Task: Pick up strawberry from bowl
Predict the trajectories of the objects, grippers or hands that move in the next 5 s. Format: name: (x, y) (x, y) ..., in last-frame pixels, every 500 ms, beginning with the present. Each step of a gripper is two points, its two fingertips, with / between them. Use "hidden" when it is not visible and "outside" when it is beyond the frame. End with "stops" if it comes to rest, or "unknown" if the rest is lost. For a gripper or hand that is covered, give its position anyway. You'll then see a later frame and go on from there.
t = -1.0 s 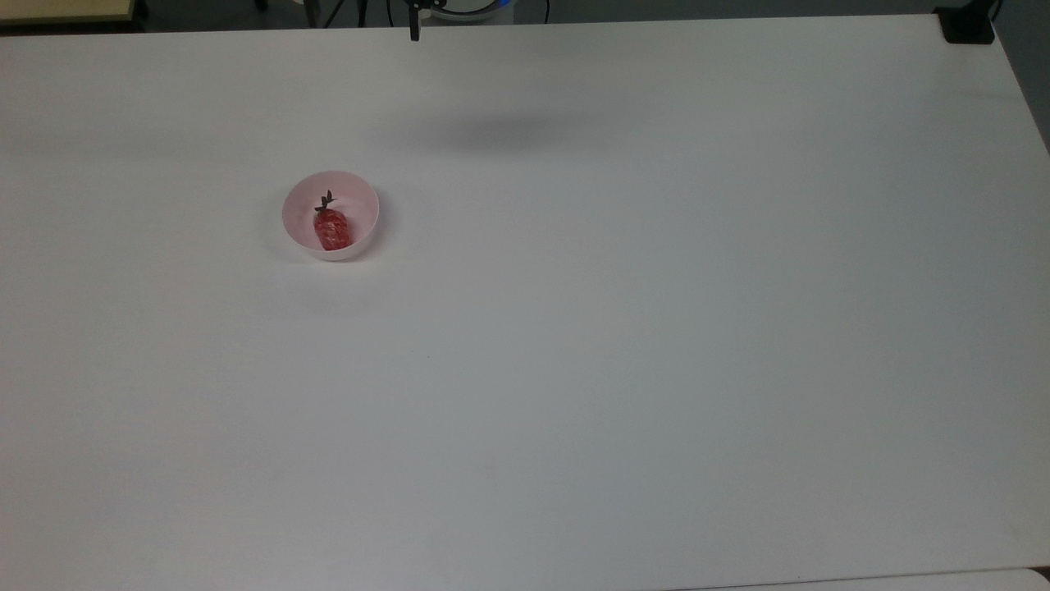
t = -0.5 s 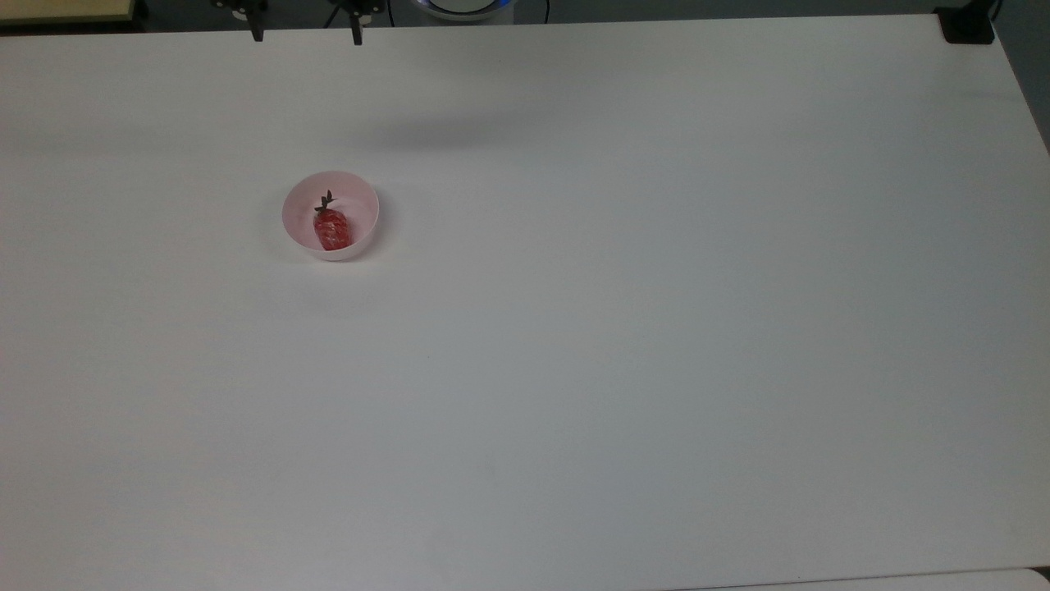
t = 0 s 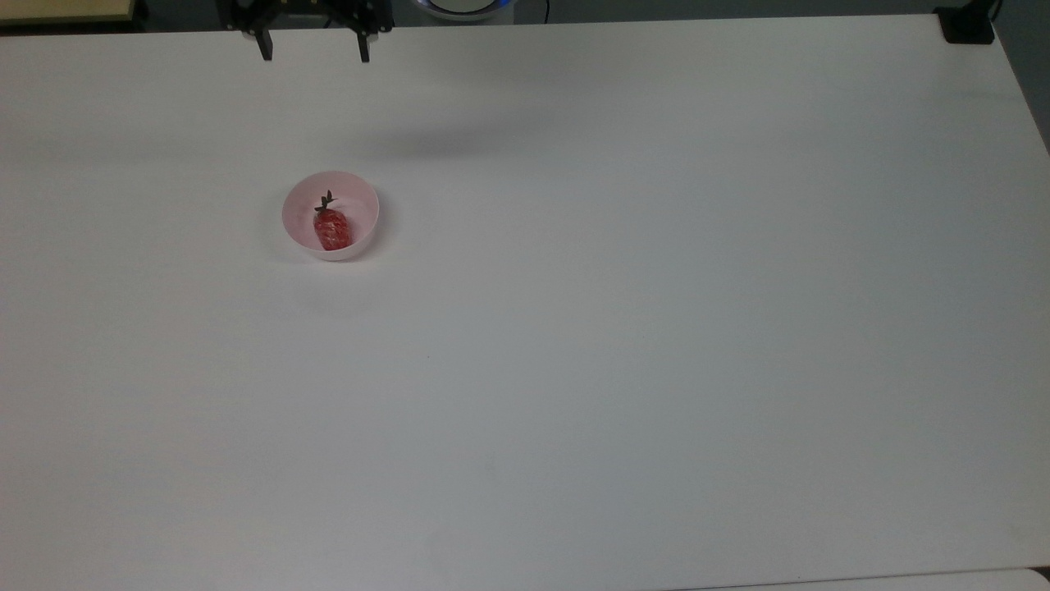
red strawberry: (331, 225) (331, 225) (331, 225) (331, 225) (331, 225) (333, 226) (325, 227) (253, 214) (200, 229) (185, 247) (185, 253)
black two-finger gripper: (267, 59)/(366, 62) (272, 131)/(356, 134) (278, 190)/(340, 195) (292, 207)/(351, 212) (298, 219)/(356, 226) (312, 229)/(353, 232) (305, 223)/(344, 227) (232, 210)/(274, 215) (179, 226)/(220, 230) (141, 234)/(207, 239) (132, 183)/(221, 191)

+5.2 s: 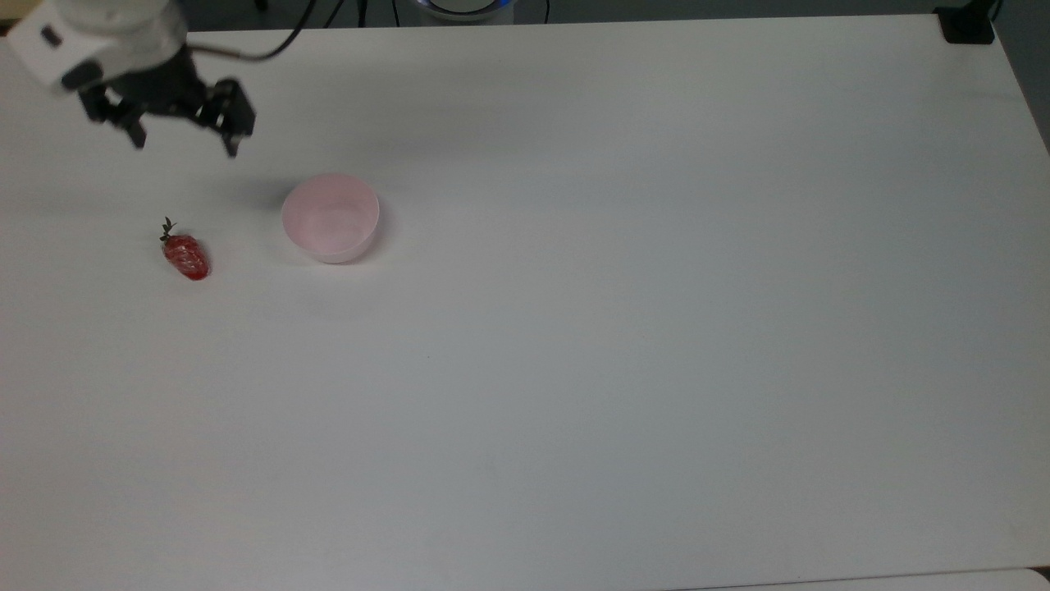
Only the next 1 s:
black two-finger gripper: (139, 148)/(231, 156) (260, 45)/(360, 56) (313, 44)/(416, 53)

